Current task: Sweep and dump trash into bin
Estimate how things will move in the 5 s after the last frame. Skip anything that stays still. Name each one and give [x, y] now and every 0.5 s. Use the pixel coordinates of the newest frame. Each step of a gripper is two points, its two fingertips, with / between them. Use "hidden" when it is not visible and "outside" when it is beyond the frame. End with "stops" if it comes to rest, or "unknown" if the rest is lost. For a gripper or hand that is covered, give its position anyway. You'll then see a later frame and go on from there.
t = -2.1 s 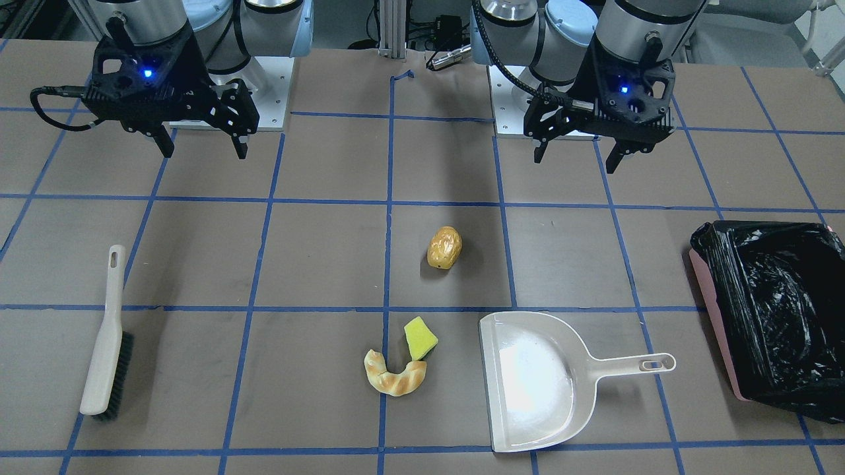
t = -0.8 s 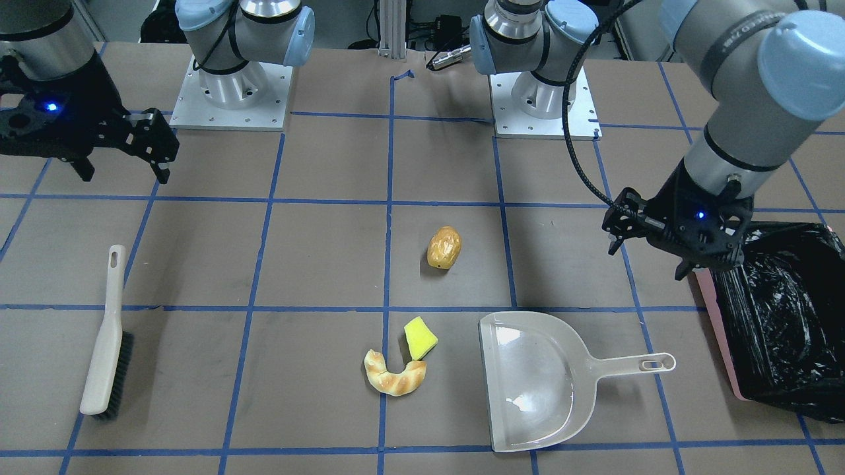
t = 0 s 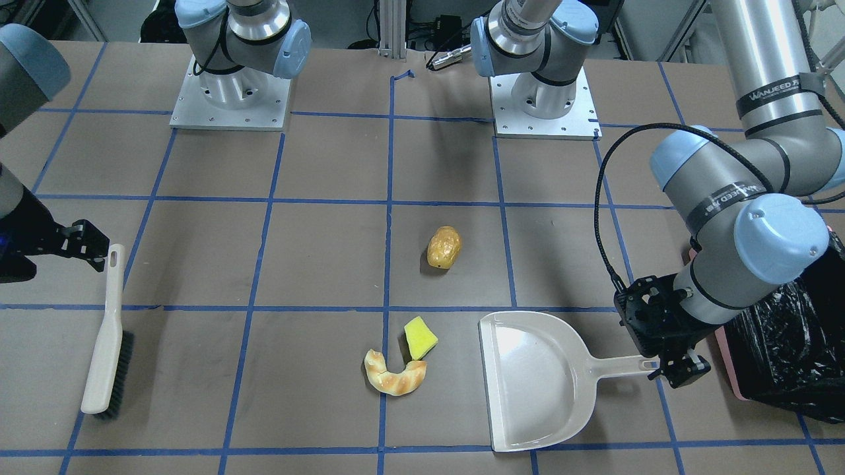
white hand brush: [107, 338] [107, 338] [107, 338] [107, 337] [106, 337] [162, 336] [231, 336] [301, 336] [344, 336] [381, 336] [429, 333]
yellow sponge piece: [420, 338] [420, 338] [420, 338] [420, 338] [420, 338] [420, 338] [420, 338] [420, 338] [420, 338] [435, 341] [484, 348]
croissant: [393, 376] [393, 376] [393, 376] [393, 376] [393, 376] [393, 376] [393, 376] [393, 376] [398, 377] [414, 382] [448, 393]
robot's left gripper: [651, 374]/[623, 326] [642, 398]/[622, 349] [631, 399]/[616, 350] [617, 390]/[604, 343] [607, 389]/[594, 343] [592, 386]/[581, 341] [584, 380]/[577, 349] [581, 368]/[580, 363] stops
robot's right gripper: [99, 267]/[35, 272] [131, 275]/[74, 281] [141, 282]/[90, 288] [135, 286]/[105, 289] [126, 286]/[111, 288] [147, 291]/[131, 291] [247, 288]/[232, 287] [326, 276]/[312, 275] [364, 276]/[350, 276] [391, 277]/[378, 276] [446, 276]/[432, 274]

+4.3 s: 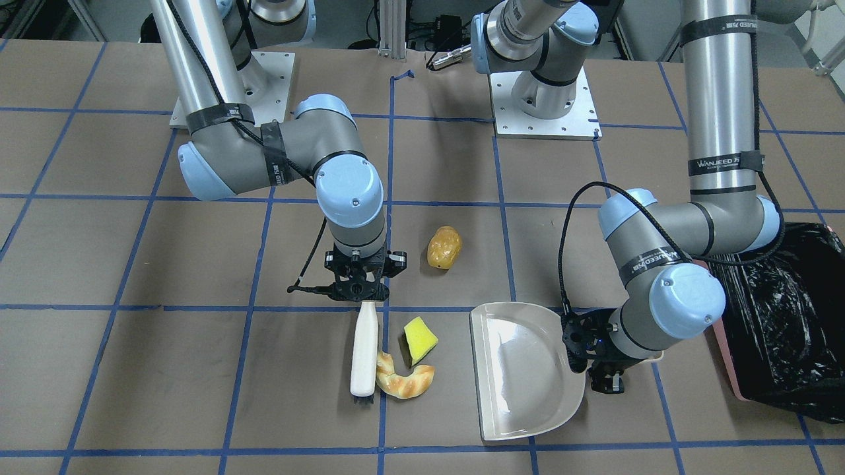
white hand brush: [366, 336] [413, 334] [461, 331] [480, 327] [467, 321] [446, 301] [417, 267] [403, 244] [427, 251] [448, 256] [462, 260]
white dustpan: [541, 369] [541, 369] [541, 369] [543, 367] [547, 362] [548, 342] [547, 306] [545, 281] stops
brown potato: [444, 248] [444, 248] [444, 248] [444, 248] [444, 248] [444, 248] [444, 248] [447, 249] [460, 252] [476, 256] [497, 259]
yellow sponge piece: [420, 339] [469, 346] [517, 353] [544, 355] [548, 351] [548, 332] [547, 300] [544, 276] [541, 275] [540, 278] [544, 290]
croissant: [403, 379] [437, 390] [472, 401] [497, 404] [511, 397] [517, 375] [515, 336] [513, 309] stops
robot's left gripper: [582, 368]/[581, 363] [583, 368]/[582, 363] [583, 368]/[582, 363] [583, 368]/[582, 363] [584, 367]/[583, 362] [597, 343]/[596, 338] [588, 304]/[587, 299] [583, 285]/[582, 281] stops
robot's right gripper: [378, 279]/[365, 278] [427, 275]/[414, 273] [481, 277]/[468, 275] [517, 276]/[504, 273] [509, 261]/[495, 258] [459, 242]/[445, 239] [416, 204]/[403, 201] [422, 192]/[410, 189] [441, 198]/[429, 195] [480, 216]/[468, 213] [511, 227]/[498, 223]

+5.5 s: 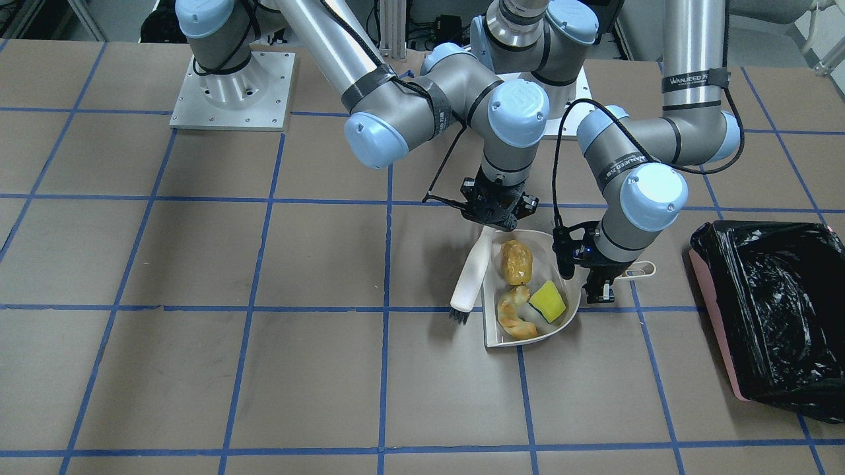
white hand brush: [474, 264] [383, 276] [293, 289] [206, 304] [142, 320] [110, 335] [101, 341] [101, 343] [102, 345] [102, 342] [102, 337]
white dustpan: [545, 285] [615, 289] [685, 292] [764, 277] [824, 243] [830, 214] [829, 216] [825, 234] [822, 251] [743, 295] [654, 342]
brown potato: [516, 263] [589, 259] [661, 256] [747, 239] [810, 220] [809, 226] [796, 237] [778, 250] [760, 264] stops
yellow sponge piece: [548, 301] [626, 300] [705, 300] [787, 277] [842, 248] hidden hidden hidden [776, 329] hidden hidden
croissant: [514, 314] [598, 319] [683, 323] [772, 303] [832, 272] hidden hidden hidden [816, 356] stops
robot's left gripper: [581, 289]/[580, 284] [591, 294]/[589, 289] [670, 293]/[667, 288] [804, 251]/[799, 247] outside outside outside outside outside [838, 284]/[834, 279] [699, 350]/[697, 345]
robot's right gripper: [497, 220]/[485, 216] [440, 209]/[426, 205] [326, 221]/[312, 219] [227, 251]/[211, 249] [169, 262]/[154, 262] [136, 279]/[121, 279] [129, 290]/[114, 290] [129, 293]/[115, 293] [132, 294]/[117, 293] [140, 293]/[110, 292] [139, 292]/[94, 290]

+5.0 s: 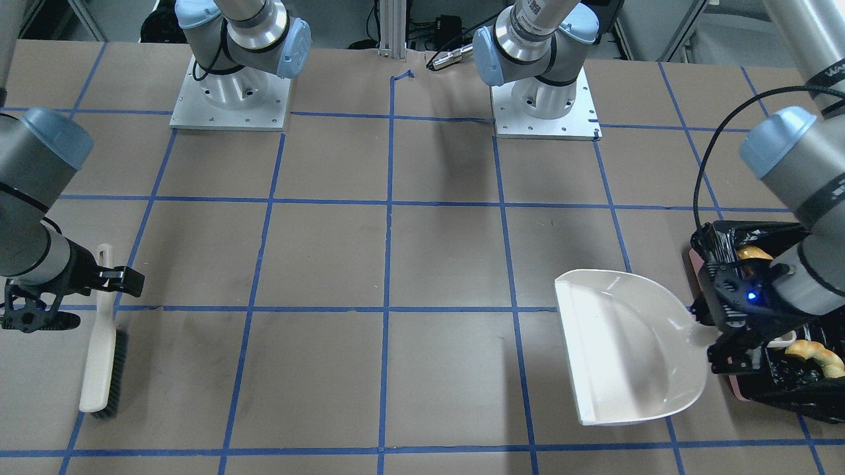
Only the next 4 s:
white dustpan: [647, 346] [584, 367] [561, 374] [551, 378] stops
robot's left gripper: [690, 353]/[688, 348] [619, 379]/[618, 374] [602, 386]/[602, 380] [591, 389]/[590, 383] [589, 397]/[587, 383] [601, 407]/[595, 365] [607, 372]/[596, 329] [592, 323]/[562, 281] [604, 240]/[550, 214]
robot's right gripper: [139, 291]/[93, 290] [138, 285]/[92, 283] [124, 266]/[72, 263] [119, 224]/[58, 216] [196, 198]/[133, 189] [228, 192]/[164, 185] stops

